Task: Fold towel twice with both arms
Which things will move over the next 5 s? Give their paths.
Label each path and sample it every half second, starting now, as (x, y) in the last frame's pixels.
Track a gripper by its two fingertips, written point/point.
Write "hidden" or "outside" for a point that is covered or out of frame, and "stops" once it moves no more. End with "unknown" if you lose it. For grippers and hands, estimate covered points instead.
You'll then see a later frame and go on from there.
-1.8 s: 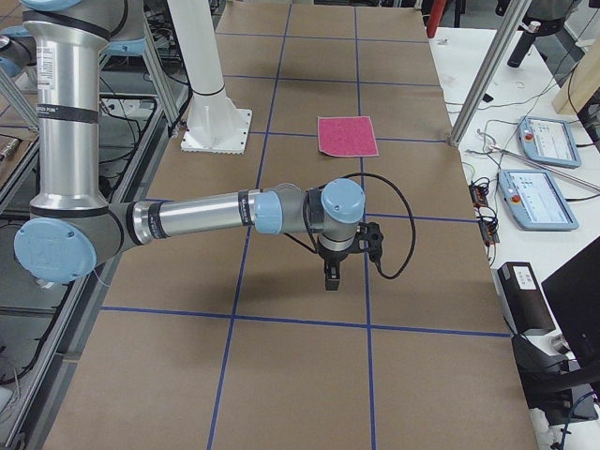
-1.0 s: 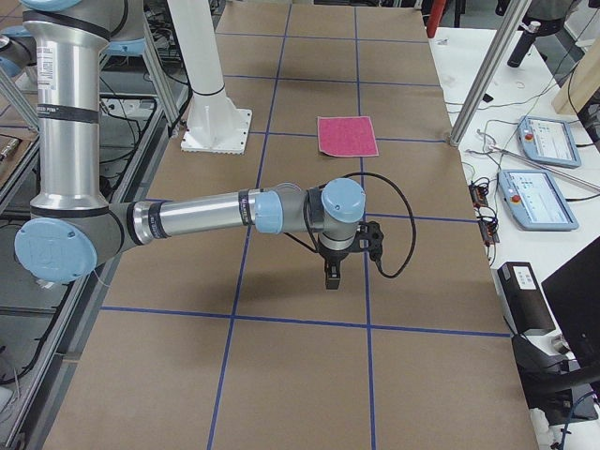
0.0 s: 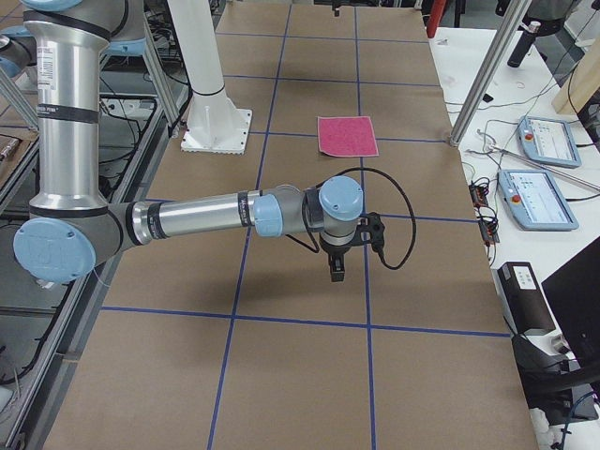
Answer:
robot's left gripper: (332, 10)/(334, 16) (329, 47)/(335, 53) (317, 91)/(325, 98) (318, 109)/(325, 116) (319, 113)/(325, 119) (318, 113)/(324, 119) (318, 114)/(323, 119) (317, 114)/(322, 119) (316, 116)/(320, 119) (315, 117)/(316, 118) (315, 117)/(315, 117)
robot's right gripper: (331, 242)/(335, 274) (331, 238)/(336, 268) (330, 235)/(335, 265) (330, 234)/(335, 263) (330, 234)/(335, 263) (330, 234)/(335, 263) (329, 234)/(334, 263) (329, 234)/(334, 262) (329, 234)/(333, 262) (331, 231)/(335, 259) (342, 217)/(345, 245)

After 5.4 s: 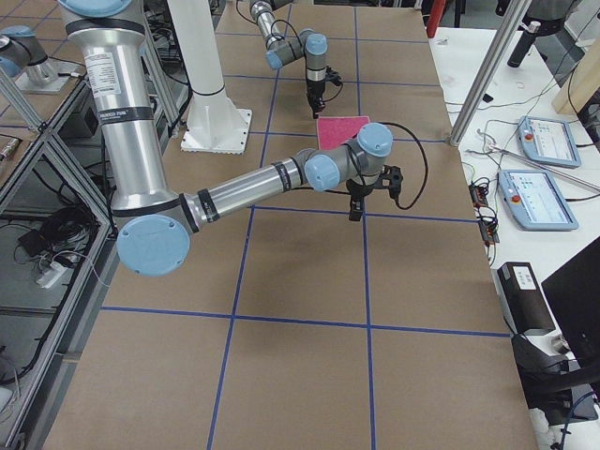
robot's right gripper: (353, 194)/(352, 219) (350, 158)/(343, 178) (331, 139)/(320, 155) (327, 137)/(318, 152) (329, 142)/(321, 154) (326, 147)/(320, 155) (323, 151)/(323, 151) (323, 148)/(323, 148) (319, 143)/(319, 143) (313, 143)/(313, 143) (311, 143)/(311, 143)

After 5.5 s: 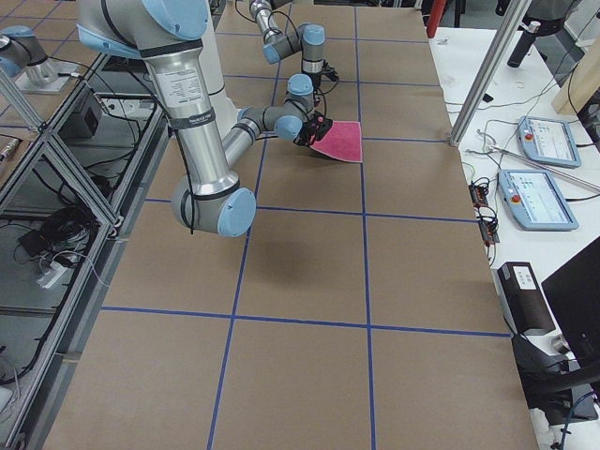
pink and grey towel: (335, 139) (338, 139) (341, 139) (343, 140) (346, 140) (347, 141) stops
robot's left gripper: (309, 113)/(309, 113) (313, 111)/(313, 111) (323, 108)/(323, 108) (334, 108)/(334, 108) (343, 110)/(343, 110) (347, 112)/(347, 112) (349, 113)/(349, 113) (350, 112)/(350, 112) (349, 110)/(355, 113) (350, 103)/(361, 110) (350, 103)/(362, 109)
robot's right gripper: (307, 145)/(307, 145) (312, 144)/(312, 144) (324, 144)/(324, 144) (335, 148)/(334, 148) (342, 148)/(342, 148) (350, 151)/(350, 151) (354, 152)/(353, 152) (358, 150)/(356, 153) (366, 143)/(354, 155) (365, 141)/(350, 155) (347, 144)/(331, 156)

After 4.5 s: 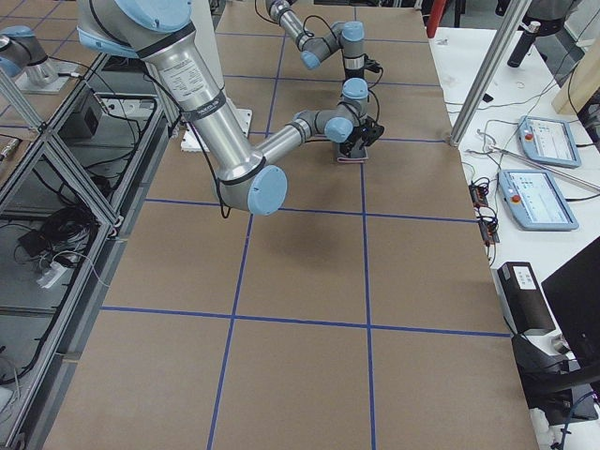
pink and grey towel: (352, 142) (352, 142) (352, 142) (352, 142) (349, 142) (340, 141) (326, 140) (311, 138) stops
robot's left gripper: (350, 103)/(361, 110) (350, 103)/(362, 109) (350, 103)/(362, 110) (350, 103)/(361, 110) (350, 103)/(361, 110) (350, 103)/(361, 109) (350, 101)/(361, 108) (349, 101)/(361, 108) (343, 104)/(353, 110) (328, 112)/(335, 118) (327, 116)/(330, 121)
robot's right gripper: (363, 141)/(348, 155) (346, 145)/(330, 157) (343, 152)/(330, 160) (343, 155)/(336, 160) (340, 156)/(340, 156) (330, 146)/(329, 146) (301, 135)/(300, 135) (288, 127)/(286, 127) (310, 119)/(296, 126) (344, 123)/(326, 135) (352, 129)/(334, 143)

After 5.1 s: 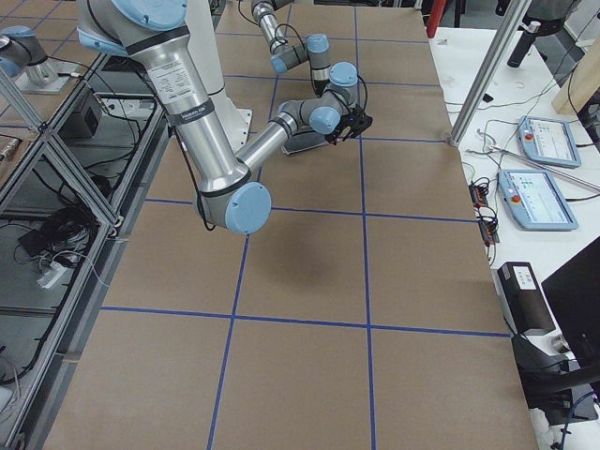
pink and grey towel: (308, 138) (308, 138) (308, 138) (308, 138) (312, 137) (317, 136) (326, 137) (330, 137) (330, 137) hidden hidden
robot's left gripper: (327, 116)/(330, 121) (328, 118)/(330, 123) (329, 120)/(330, 123) (329, 121)/(330, 123) (330, 122)/(330, 122) (344, 124)/(344, 124) (361, 124)/(361, 125) (354, 112)/(359, 117) (331, 100)/(340, 103) (316, 104)/(325, 107) (309, 111)/(317, 115)
robot's right gripper: (352, 129)/(334, 143) (352, 131)/(335, 145) (352, 133)/(335, 146) (353, 133)/(335, 147) (354, 136)/(336, 150) (356, 137)/(338, 151) (357, 139)/(339, 152) (358, 138)/(340, 151) (361, 141)/(343, 155) (364, 151)/(346, 166) (363, 155)/(345, 170)

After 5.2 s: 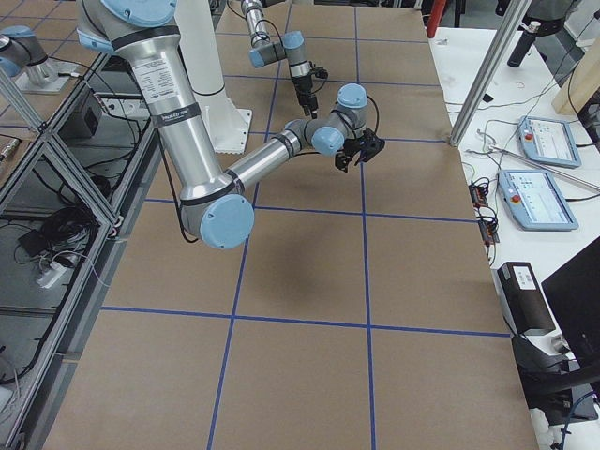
robot's left gripper: (308, 115)/(315, 118) (307, 120)/(313, 123) (304, 122)/(309, 125) (304, 123)/(308, 125) (304, 124)/(308, 125) (305, 124)/(307, 125) (306, 124)/(306, 125) (306, 123)/(306, 123) (318, 119)/(318, 119) (338, 120)/(338, 120) (357, 123)/(357, 123)

